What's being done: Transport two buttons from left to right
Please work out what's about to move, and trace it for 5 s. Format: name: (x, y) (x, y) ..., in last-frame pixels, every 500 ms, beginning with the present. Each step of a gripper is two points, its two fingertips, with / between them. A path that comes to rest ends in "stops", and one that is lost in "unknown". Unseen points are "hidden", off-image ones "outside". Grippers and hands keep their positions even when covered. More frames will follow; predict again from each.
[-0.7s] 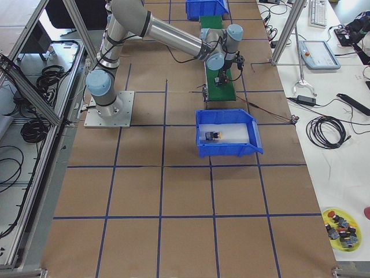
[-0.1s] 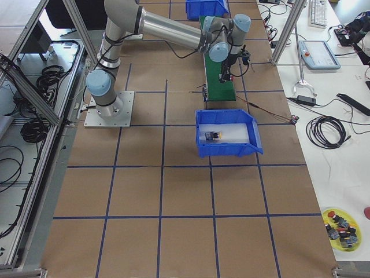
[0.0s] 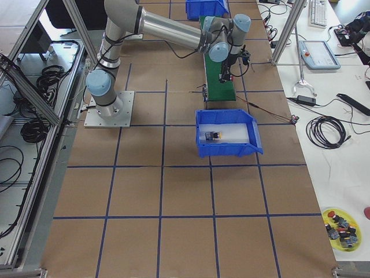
black push button with red cap: (225, 78) (230, 96) (234, 114) (238, 130) (236, 133) stops
robot's right gripper: (224, 78)/(224, 83) (235, 96)/(237, 102) (233, 121)/(235, 128) (233, 129)/(234, 135) (231, 133)/(232, 139) (231, 133)/(233, 141) (236, 124)/(241, 138) (242, 103)/(247, 118) (228, 67)/(229, 80) (208, 39)/(210, 50) (201, 31)/(201, 43)

